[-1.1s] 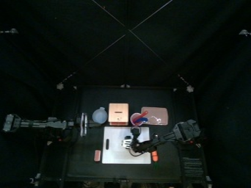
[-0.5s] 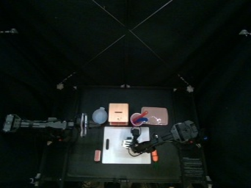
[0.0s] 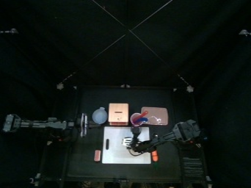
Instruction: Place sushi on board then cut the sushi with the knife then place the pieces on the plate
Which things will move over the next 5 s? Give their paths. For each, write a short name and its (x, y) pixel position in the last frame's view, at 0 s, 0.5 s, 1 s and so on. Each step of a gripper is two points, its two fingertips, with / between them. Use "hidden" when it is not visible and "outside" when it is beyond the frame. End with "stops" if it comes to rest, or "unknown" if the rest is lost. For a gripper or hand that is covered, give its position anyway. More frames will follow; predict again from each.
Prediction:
robot's left gripper: (97, 125)/(97, 125) (98, 125)/(98, 125) (98, 124)/(98, 124) (98, 122)/(98, 122) (98, 121)/(98, 122) (98, 121)/(98, 121) stops
robot's right gripper: (128, 139)/(137, 140) (131, 134)/(140, 133) (137, 129)/(145, 128) (142, 125)/(150, 122) (149, 121)/(156, 120) (150, 114)/(156, 112) (149, 111)/(154, 107) (146, 109)/(151, 103) (146, 110)/(150, 103) (147, 115)/(151, 107) (145, 111)/(149, 105)

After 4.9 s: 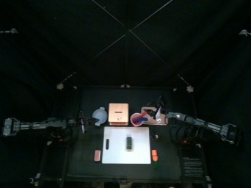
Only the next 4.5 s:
robot's right gripper: (146, 112)/(151, 106) (144, 108)/(148, 102) (144, 109)/(148, 104) (144, 110)/(147, 105) (142, 110)/(146, 106) (143, 112)/(148, 108) (144, 115)/(148, 111) (144, 116)/(148, 112) (144, 119)/(148, 114) (144, 118)/(148, 115)

